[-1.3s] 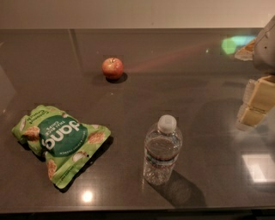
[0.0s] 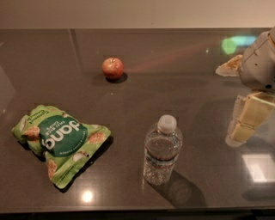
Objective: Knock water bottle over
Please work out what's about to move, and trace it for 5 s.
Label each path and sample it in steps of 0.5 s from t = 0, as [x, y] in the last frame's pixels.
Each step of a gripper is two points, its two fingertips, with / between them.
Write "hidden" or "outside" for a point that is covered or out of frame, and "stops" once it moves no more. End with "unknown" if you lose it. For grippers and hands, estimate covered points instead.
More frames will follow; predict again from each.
clear plastic water bottle: [162, 154] [162, 154] [162, 154] [161, 154] [160, 154] [159, 153] [160, 139] [166, 116] [179, 94] [195, 81] [203, 82]
robot gripper: [216, 72]/[230, 144] [193, 90]/[213, 164] [170, 99]/[193, 174] [150, 102]/[177, 178] [142, 110]/[176, 183] [140, 125]/[169, 180] [148, 119]/[162, 156] [158, 96]/[163, 129] [170, 77]/[174, 105] [183, 70]/[186, 91] [192, 73]/[194, 91]

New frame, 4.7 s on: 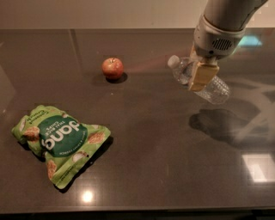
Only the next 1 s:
clear plastic water bottle: [200, 80] [201, 85] [197, 91]
robot gripper: [188, 70]/[190, 90] [190, 76]/[192, 93] [186, 84]/[189, 100]

